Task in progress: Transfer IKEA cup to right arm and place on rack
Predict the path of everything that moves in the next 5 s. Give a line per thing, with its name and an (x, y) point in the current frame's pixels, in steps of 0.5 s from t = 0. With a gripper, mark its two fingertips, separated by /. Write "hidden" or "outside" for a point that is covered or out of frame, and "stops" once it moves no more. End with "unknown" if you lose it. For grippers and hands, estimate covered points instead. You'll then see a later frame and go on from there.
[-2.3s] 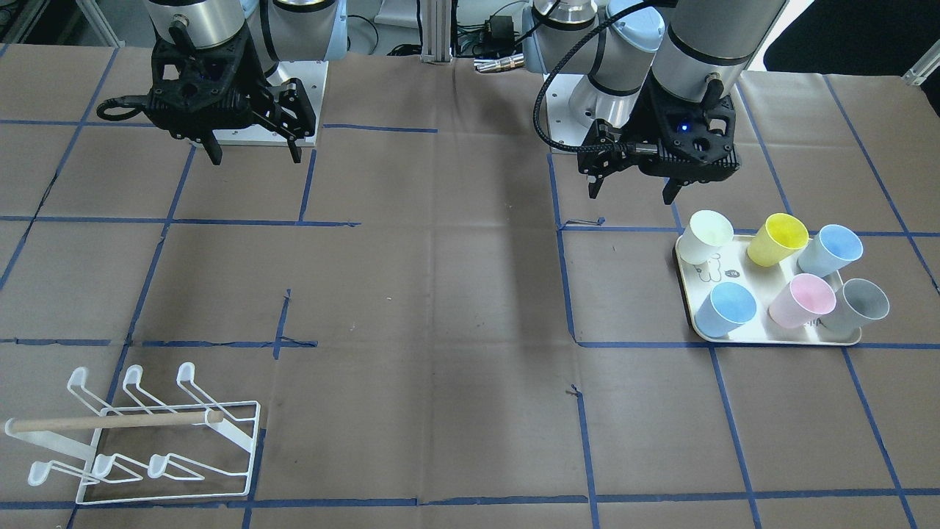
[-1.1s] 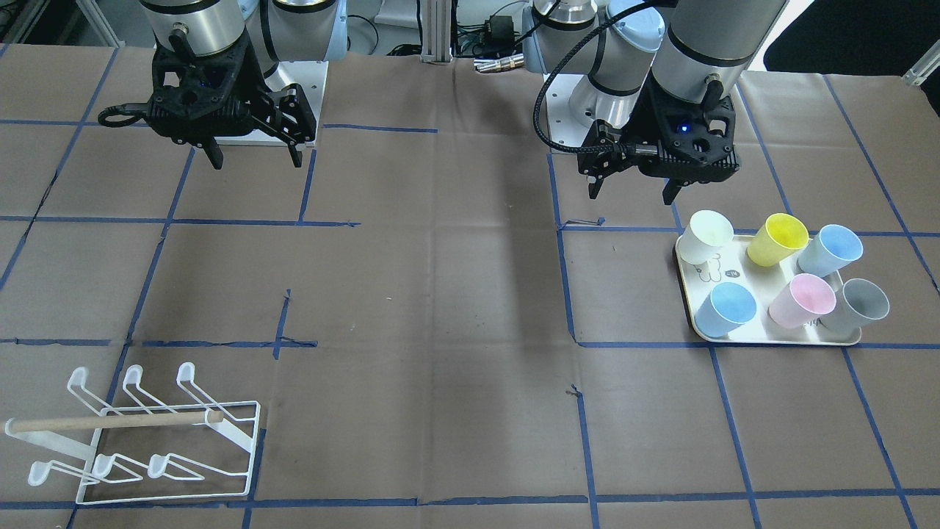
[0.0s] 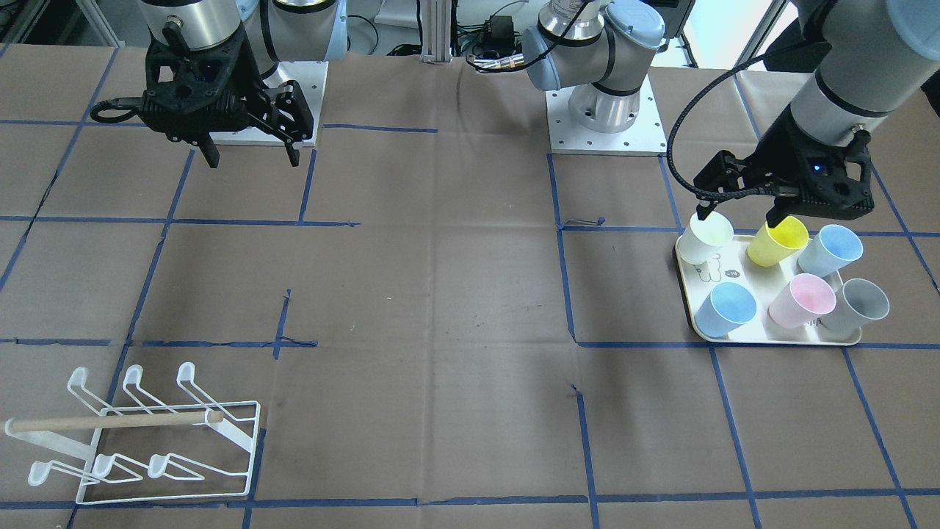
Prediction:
light blue cup: (726, 309) (726, 309) (726, 309) (726, 309) (727, 309) (730, 309) (734, 309) (742, 301) (758, 284) (774, 266) (716, 303)
robot's left gripper: (765, 222)/(701, 216) (778, 227)/(720, 224) (754, 257)/(700, 256) (733, 285)/(683, 284) (728, 298)/(679, 298) (724, 303)/(686, 303) (713, 302)/(708, 302) (729, 297)/(727, 297) (764, 263)/(762, 263) (762, 242)/(761, 242) (708, 308)/(706, 308)
robot's right gripper: (293, 162)/(220, 163) (294, 163)/(222, 164) (294, 163)/(222, 165) (295, 163)/(223, 165) (294, 164)/(223, 165) (295, 164)/(223, 165) (295, 164)/(223, 165) (296, 165)/(224, 167) (304, 186)/(231, 191) (331, 201)/(258, 216) (366, 206)/(307, 227)

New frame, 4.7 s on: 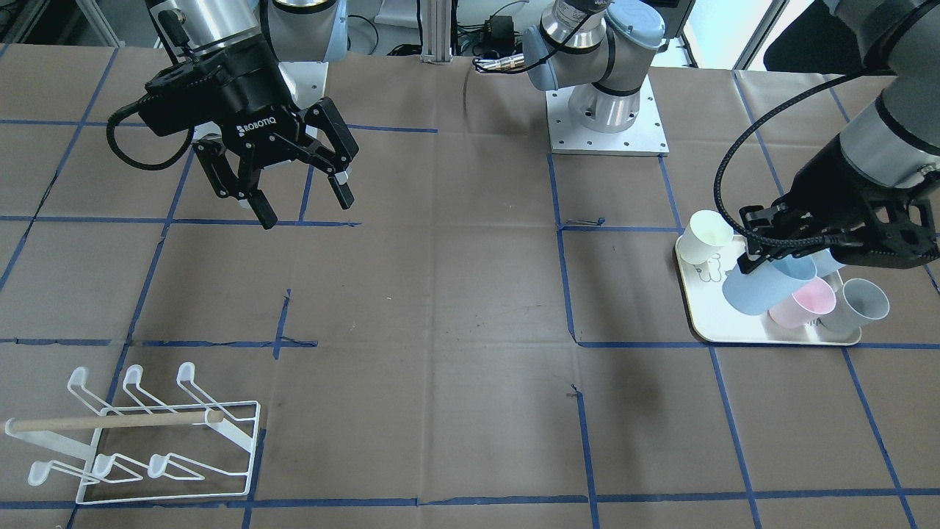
light blue cup: (768, 284) (672, 320) (575, 357) (496, 343) (454, 336) (442, 330) (430, 323) (419, 317) stops
robot's left gripper: (742, 270)/(740, 270) (673, 331)/(671, 331) (554, 336)/(552, 335) (454, 316)/(452, 315) (435, 314)/(433, 313) (407, 301)/(406, 300) (402, 294)/(400, 293) stops
robot's right gripper: (346, 207)/(278, 225) (372, 205)/(323, 225) (366, 202)/(340, 222) (358, 202)/(351, 222) (352, 220)/(352, 235) (331, 263)/(335, 268) (329, 304)/(339, 299) (345, 327)/(354, 318) (359, 329)/(362, 321) (379, 327)/(378, 318) (391, 325)/(388, 315)

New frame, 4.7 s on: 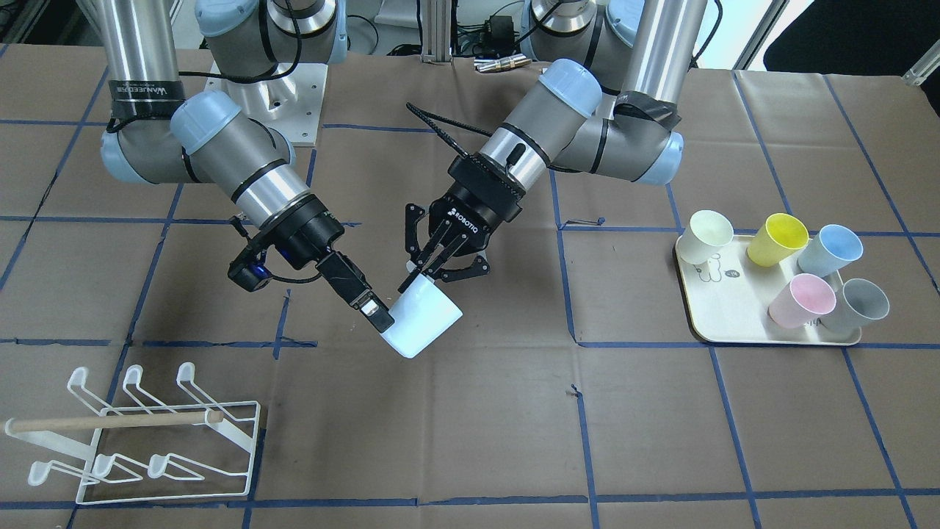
light blue cup: (419, 317) (419, 317) (419, 317) (419, 317) (419, 317) (419, 317) (419, 317) (419, 317) (419, 317) (390, 332) (294, 365)
robot's left gripper: (402, 295)/(401, 293) (402, 295)/(400, 293) (402, 295)/(401, 294) (402, 295)/(401, 294) (402, 296)/(401, 294) (402, 296)/(401, 295) (404, 297)/(402, 295) (423, 306)/(391, 280) (491, 314)/(431, 274) (555, 282)/(494, 251) (609, 233)/(548, 218)
robot's right gripper: (386, 325)/(384, 316) (396, 324)/(392, 314) (411, 322)/(405, 312) (414, 331)/(407, 320) (413, 335)/(406, 322) (415, 337)/(409, 326) (416, 336)/(411, 327) (415, 336)/(410, 327) (412, 337)/(408, 328) (387, 351)/(384, 343) (302, 382)/(294, 381)

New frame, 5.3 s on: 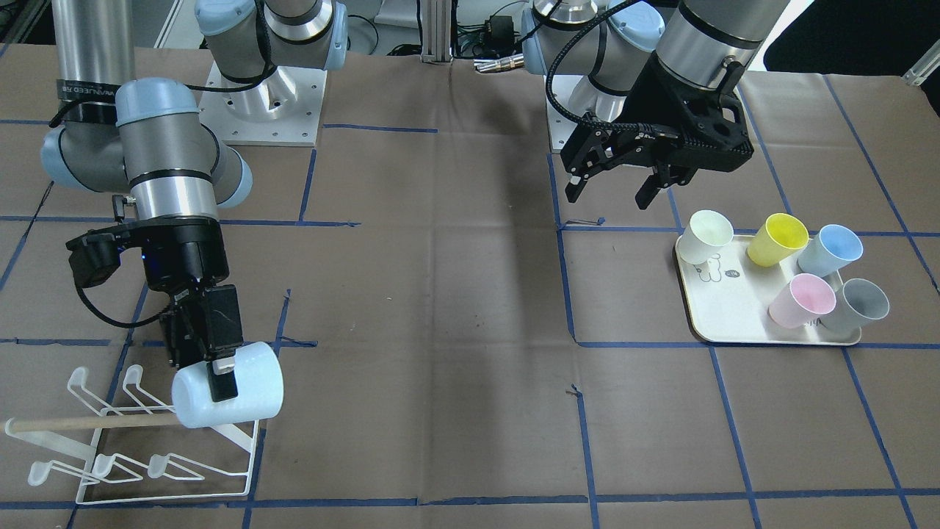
light blue cup: (228, 386) (150, 403) (113, 422) (109, 442) (109, 458) (121, 464) (133, 469) (150, 471) (176, 470) stops
robot's left gripper: (636, 204)/(571, 198) (659, 189)/(590, 188) (650, 192)/(585, 191) (654, 194)/(590, 191) (709, 202)/(646, 198) (760, 202)/(702, 197) (747, 206)/(695, 202) (721, 221)/(672, 218) (709, 226)/(663, 225) (702, 230)/(664, 229) (687, 232)/(676, 232)
robot's right gripper: (226, 397)/(205, 401) (141, 412)/(93, 410) (108, 430)/(55, 426) (105, 450)/(50, 445) (120, 467)/(65, 462) (132, 475)/(77, 471) (147, 478)/(94, 475) (153, 480)/(100, 476) (160, 473)/(88, 468) (132, 458)/(51, 454) (132, 432)/(43, 432)

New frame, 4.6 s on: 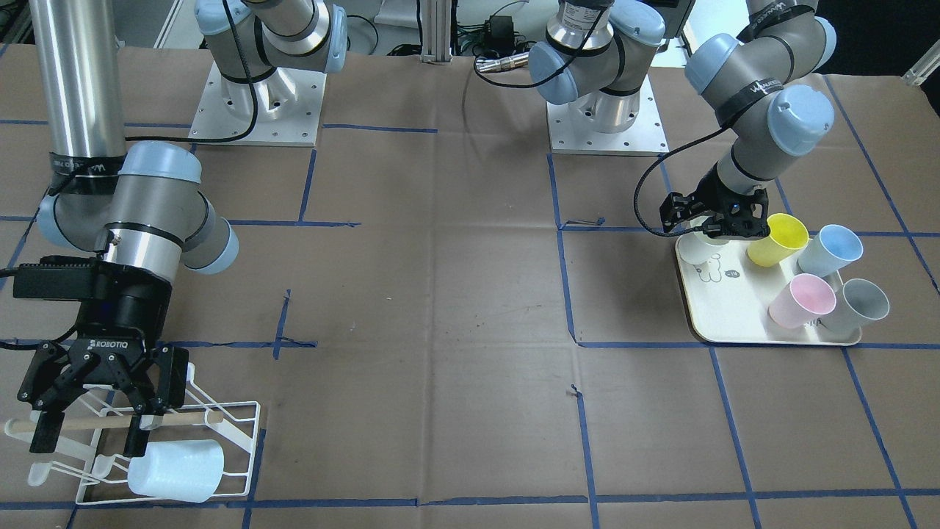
white cup: (705, 237) (712, 237) (720, 238) (758, 230) (798, 221) (764, 274) (698, 352) (628, 388) (549, 363) (476, 341) (455, 342)
robot's left gripper: (701, 230)/(665, 229) (686, 232)/(679, 232) (706, 231)/(704, 231) (749, 216)/(747, 216) (786, 199)/(784, 199) (758, 254)/(756, 253) (701, 335)/(699, 334) (596, 373)/(593, 371) (518, 343)/(516, 342) (460, 312)/(458, 310) (434, 312)/(432, 310)
robot's right gripper: (129, 455)/(46, 451) (138, 428)/(48, 428) (219, 387)/(128, 407) (265, 341)/(194, 376) (282, 327)/(240, 362) (285, 330)/(268, 356) (279, 337)/(282, 353) (304, 353)/(316, 357) (337, 354)/(351, 346) (347, 359)/(358, 343) (369, 344)/(373, 334)

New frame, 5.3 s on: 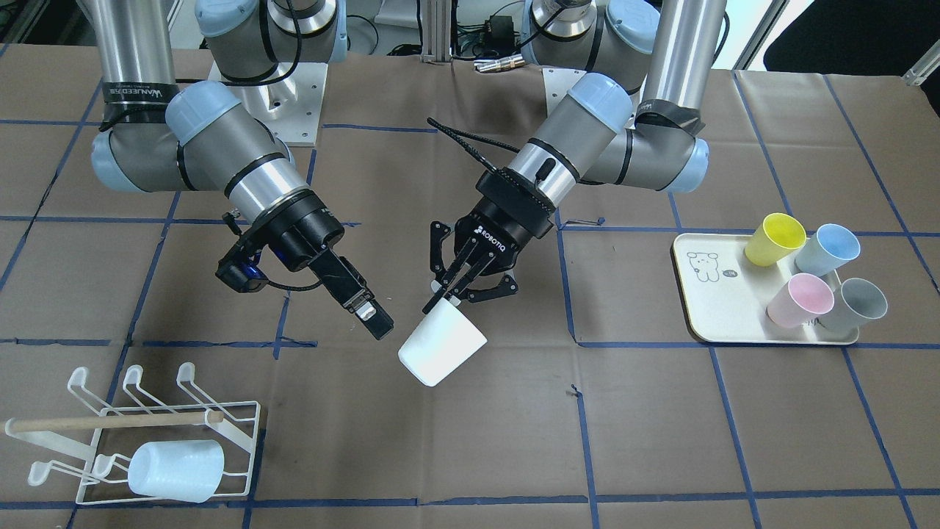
robot's left gripper: (427, 316)/(425, 314) (426, 311)/(424, 310) (426, 309)/(423, 308) (426, 309)/(423, 307) (426, 309)/(424, 307) (426, 309)/(424, 307) (426, 310)/(424, 308) (427, 310)/(424, 308) (428, 310)/(425, 307) (443, 315)/(413, 291) (486, 303)/(427, 258)
robot's right gripper: (383, 333)/(385, 326) (387, 343)/(387, 335) (389, 349)/(388, 340) (402, 348)/(399, 339) (418, 346)/(412, 337) (426, 352)/(419, 342) (433, 357)/(425, 347) stops

